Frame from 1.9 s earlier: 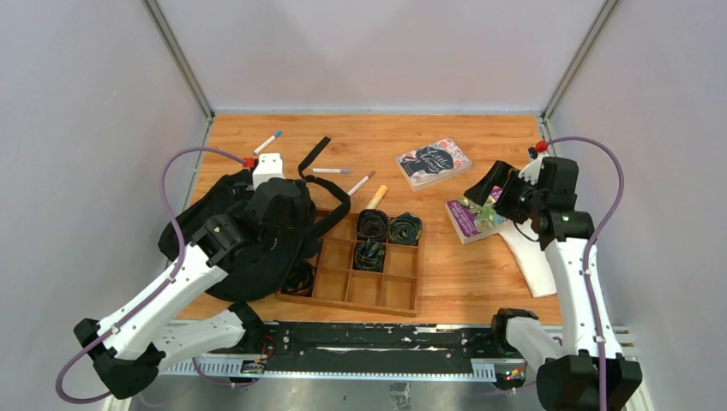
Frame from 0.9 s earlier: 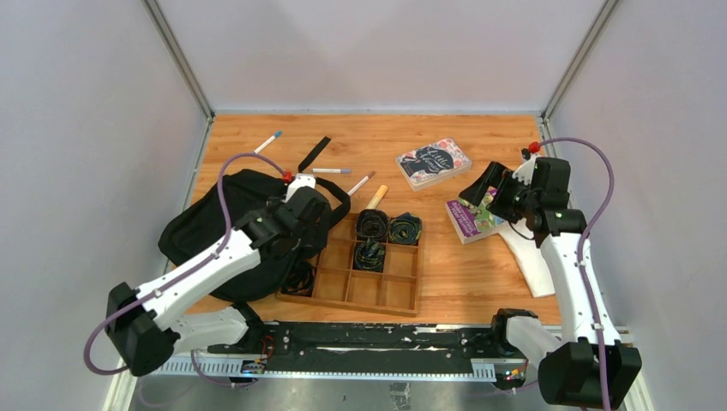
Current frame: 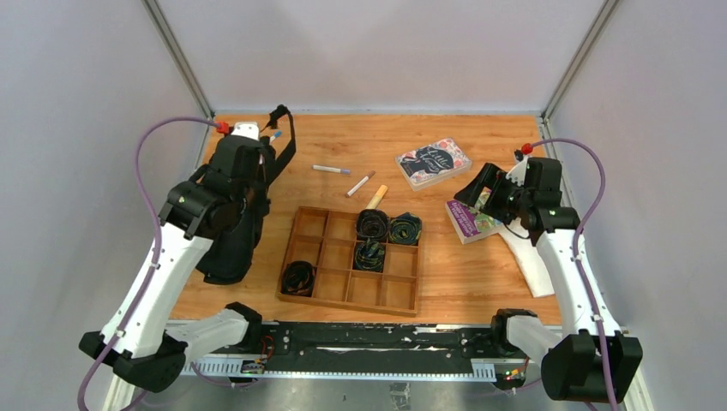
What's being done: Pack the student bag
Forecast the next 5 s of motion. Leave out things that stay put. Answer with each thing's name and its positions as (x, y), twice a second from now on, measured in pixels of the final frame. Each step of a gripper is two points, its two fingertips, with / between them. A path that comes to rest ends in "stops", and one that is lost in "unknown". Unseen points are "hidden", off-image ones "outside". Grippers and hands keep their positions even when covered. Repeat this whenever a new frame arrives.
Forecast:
black backpack: (234, 213) (233, 222) (231, 242) (230, 248) (229, 248) (227, 246) (254, 244) (256, 243) (257, 243) (260, 242) (271, 242)
robot's left gripper: (259, 189)/(259, 189) (261, 203)/(261, 203) (256, 234)/(292, 236) (264, 257)/(294, 257) (275, 263)/(294, 261) (283, 250)/(283, 250) (265, 214)/(265, 214) (256, 203)/(256, 203) (251, 195)/(251, 195) (249, 194)/(249, 194) (270, 216)/(279, 216)
robot's right gripper: (456, 196)/(479, 208) (448, 198)/(471, 208) (436, 202)/(460, 211) (429, 205)/(453, 213) (425, 207)/(450, 215) (426, 207)/(450, 215) (366, 221)/(390, 222) (317, 245)/(340, 243) (314, 236)/(337, 230) (317, 257)/(317, 257) (331, 228)/(331, 228)

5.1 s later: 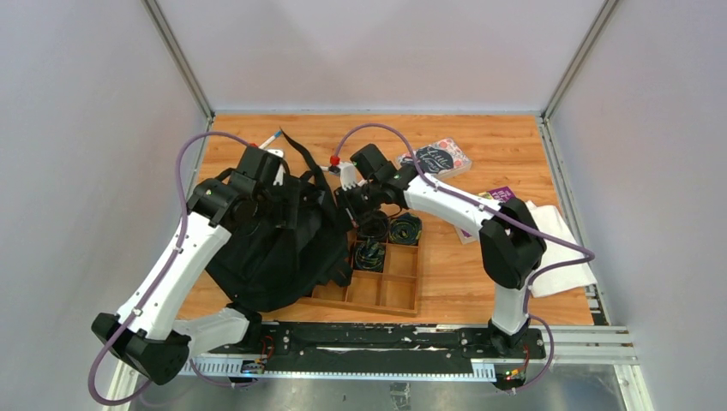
robot's left gripper: (262, 218)/(295, 220) (287, 232)/(319, 234) (287, 231)/(322, 228) (296, 237)/(333, 238) (288, 244)/(325, 249) (284, 249)/(320, 254) (286, 253)/(313, 256) (290, 248)/(290, 248) (270, 216)/(270, 216) (287, 244)/(287, 244) (287, 215)/(323, 228)
robot's right gripper: (336, 233)/(336, 233) (339, 234)/(340, 233) (341, 237)/(342, 237) (343, 240)/(344, 239) (343, 240)/(345, 239) (345, 238)/(347, 237) (345, 238)/(348, 237) (343, 237)/(354, 233) (384, 201)/(404, 194) (489, 227)/(511, 241) (478, 222)/(500, 241)

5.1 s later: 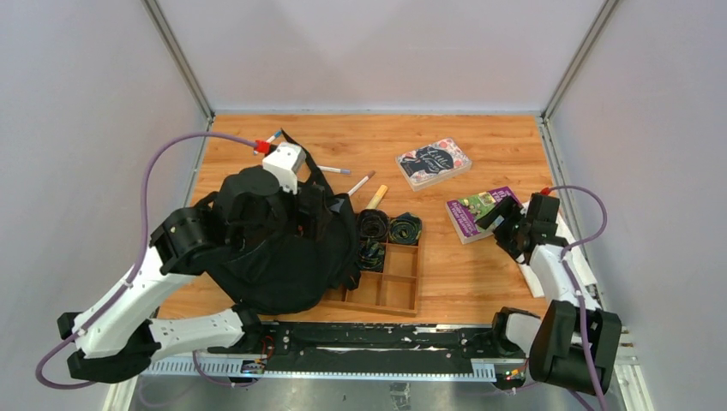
purple and green book: (486, 213) (485, 211) (480, 210) (469, 222) (463, 229) (463, 229) (463, 229) (461, 229) (462, 231) (468, 220) (460, 206)
robot's left gripper: (296, 200)/(332, 213) (333, 209)/(366, 222) (331, 211)/(364, 222) (360, 204)/(392, 216) (411, 201)/(440, 215) (440, 204)/(467, 216) (437, 214)/(462, 223) (444, 215)/(465, 219) (445, 213)/(466, 217) (454, 182)/(477, 187) (427, 170)/(450, 178)
robot's right gripper: (478, 222)/(498, 241) (477, 215)/(490, 233) (487, 223)/(487, 224) (474, 230)/(484, 238) (472, 231)/(488, 249) (475, 221)/(487, 239) (475, 223)/(486, 239) (475, 229)/(481, 238) (478, 233)/(479, 234) (488, 221)/(489, 223) (487, 206)/(488, 208)

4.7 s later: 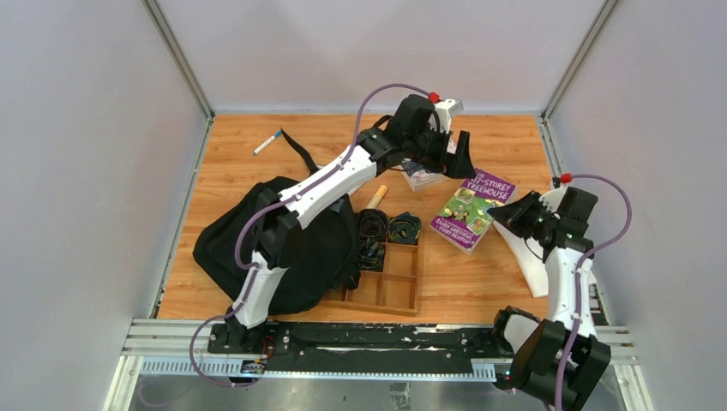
purple and green book: (474, 210) (448, 203) (425, 197) (422, 186) (417, 154) (418, 143) (420, 141) (416, 142) (421, 155) (451, 174) (450, 193)
robot's left gripper: (451, 167)/(474, 175) (414, 170)/(434, 174) (423, 182)/(434, 181) (425, 175)/(428, 174) (409, 134)/(414, 133) (409, 129)/(413, 126) (408, 125)/(412, 122) (406, 125)/(410, 122) (393, 136)/(411, 124) (328, 212)/(360, 225) (319, 254)/(348, 268)
robot's right gripper: (492, 212)/(493, 214) (473, 202)/(474, 203) (442, 194)/(443, 195) (438, 189)/(447, 193) (447, 197)/(456, 204) (445, 190)/(446, 199) (434, 178)/(429, 191) (427, 158)/(418, 169) (419, 162)/(417, 165) (461, 185)/(464, 188) (456, 206)/(460, 209)

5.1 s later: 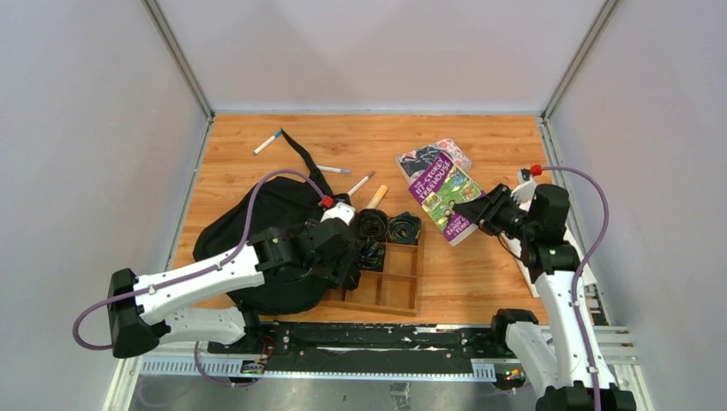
black backpack: (281, 246) (281, 246) (278, 244) (276, 243) (273, 243) (259, 250) stops
purple and green book: (449, 199) (446, 203) (386, 227) (327, 244) (296, 227) (262, 231) (254, 237) (248, 241) (251, 242) hidden hidden
robot's left gripper: (319, 256)/(345, 267) (316, 258)/(316, 258) (275, 215)/(275, 215) (269, 207)/(269, 207) (257, 211)/(257, 211) (242, 214)/(242, 214) (243, 215)/(243, 215) (243, 215)/(243, 215) (242, 214)/(242, 214) (268, 223)/(268, 223) (286, 231)/(321, 237)
robot's right gripper: (456, 206)/(460, 210) (453, 211)/(457, 215) (394, 212)/(398, 213) (339, 248)/(343, 248) (304, 228)/(308, 229) (267, 239)/(272, 241) (249, 237)/(254, 238) (241, 245)/(265, 248) (264, 244)/(289, 241) (349, 223)/(376, 221) (423, 190)/(451, 202)

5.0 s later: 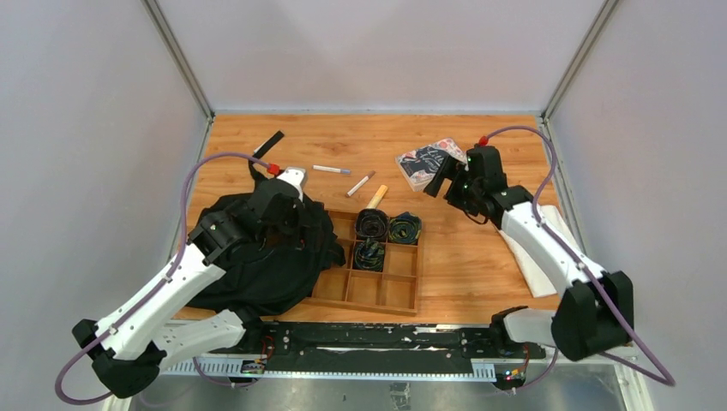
pink and navy floral book: (434, 163) (434, 163) (432, 162) (431, 164) (443, 183) (456, 198) stops
robot's left gripper: (287, 228)/(322, 235) (320, 188)/(355, 195) (327, 201)/(359, 209) (323, 207)/(354, 216) (332, 213)/(362, 221) (379, 185)/(408, 192) (424, 169)/(449, 175) (427, 188)/(450, 192) (434, 193)/(456, 193) (435, 189)/(456, 188) (437, 187)/(458, 187)
robot's right gripper: (427, 189)/(454, 202) (426, 176)/(447, 195) (427, 164)/(441, 182) (437, 171)/(437, 171) (465, 194)/(465, 194) (477, 203)/(491, 214) (475, 202)/(490, 215) (468, 199)/(481, 214) (465, 197)/(475, 209) (471, 204)/(472, 204) (477, 196)/(478, 196)

